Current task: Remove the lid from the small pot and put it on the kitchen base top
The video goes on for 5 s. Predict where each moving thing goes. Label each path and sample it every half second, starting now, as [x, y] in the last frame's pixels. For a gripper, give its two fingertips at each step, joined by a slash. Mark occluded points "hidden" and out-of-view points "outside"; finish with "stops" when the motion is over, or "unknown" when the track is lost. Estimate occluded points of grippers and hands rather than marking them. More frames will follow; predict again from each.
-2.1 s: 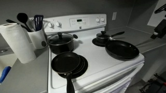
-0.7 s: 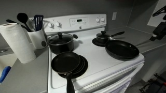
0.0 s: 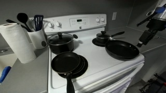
gripper: [144, 44]/[139, 46] [133, 43]/[128, 45] [124, 37]/[118, 39] [123, 37]/[117, 39] [117, 37]/[111, 39] [110, 33]/[105, 36] [112, 27]/[106, 30] [112, 28]/[106, 32] [110, 32]/[104, 34] [108, 33]/[102, 35] [107, 33]/[101, 35]

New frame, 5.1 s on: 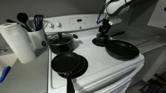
small glass lid with black knob: [103, 35] [103, 35] [103, 35] [103, 35] [104, 34] [104, 32] [105, 30] [109, 27] [113, 27] [116, 28] [120, 28]
gripper: [106, 33]/[101, 35] [106, 32]/[100, 34] [105, 33]/[100, 35] [103, 33]/[101, 34] [105, 32]/[103, 33] [105, 29]/[103, 30] [105, 28]/[103, 29] [110, 24]/[107, 25] [114, 25]/[111, 26] [116, 25]/[113, 26] [120, 25]/[117, 26]

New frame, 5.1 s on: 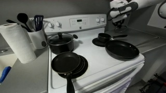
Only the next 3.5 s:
small glass lid with black knob: [121, 29] [121, 31] [122, 34] [122, 36] stops
gripper: [121, 26]/[118, 27] [123, 31]/[120, 32] [125, 33]/[122, 34] [126, 32]/[121, 33] [125, 25]/[118, 26] [119, 24]/[111, 25] [113, 25]/[105, 26] [109, 22]/[102, 23]

